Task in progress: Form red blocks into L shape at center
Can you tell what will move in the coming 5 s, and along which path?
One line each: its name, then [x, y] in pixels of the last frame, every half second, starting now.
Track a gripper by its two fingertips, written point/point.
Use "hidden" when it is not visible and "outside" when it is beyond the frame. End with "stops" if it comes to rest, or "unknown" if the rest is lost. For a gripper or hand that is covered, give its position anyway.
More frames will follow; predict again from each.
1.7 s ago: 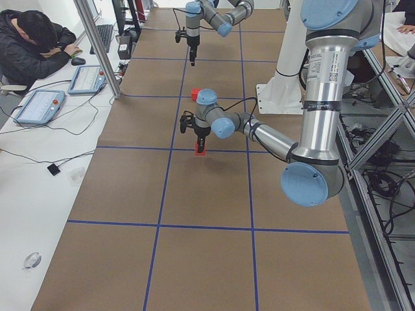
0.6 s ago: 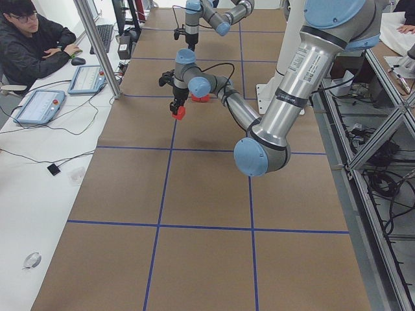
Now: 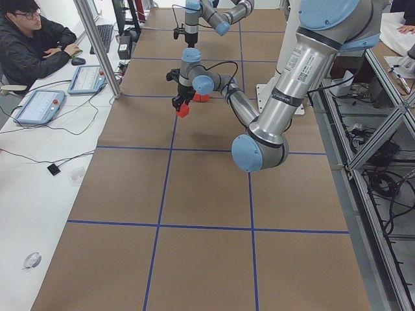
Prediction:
red cube: [183, 111] [187, 108] [191, 106] [193, 103] [195, 100] [195, 98] [194, 99] [192, 101] stops
robot's left gripper: [178, 111]/[185, 107] [184, 108]/[192, 105] [187, 105]/[195, 103] [191, 105]/[199, 102] [192, 99]/[200, 97] [191, 99]/[199, 98] [189, 102]/[198, 103] [187, 100]/[196, 101] stops
robot's right gripper: [190, 65]/[192, 57] [189, 62]/[190, 55] [187, 58]/[188, 51] [187, 57]/[188, 50] [186, 56]/[187, 50] [185, 55]/[187, 48] [184, 53]/[186, 46] [184, 51]/[185, 45] stops

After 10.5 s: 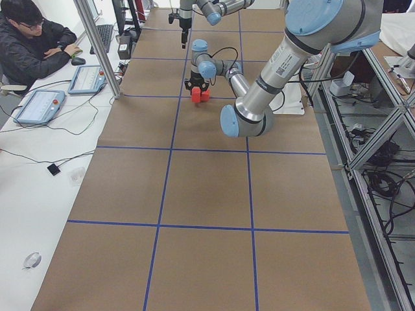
robot's left gripper: [192, 95]/[200, 96] [194, 96]/[203, 97] [195, 96]/[206, 98] [193, 95]/[205, 97] [188, 97]/[201, 99] [160, 118]/[178, 120] [142, 152]/[161, 149] [146, 186]/[163, 174] [153, 216]/[166, 199] [159, 227]/[169, 206] [159, 229]/[169, 207]
robot's right gripper: [184, 49]/[186, 43] [184, 49]/[186, 43] [184, 49]/[186, 43] [184, 49]/[186, 43] [184, 49]/[186, 43] [184, 49]/[186, 43] [184, 46]/[186, 40] [188, 26]/[189, 21] [197, 13]/[197, 8] [204, 9]/[204, 4] [205, 5]/[206, 0]

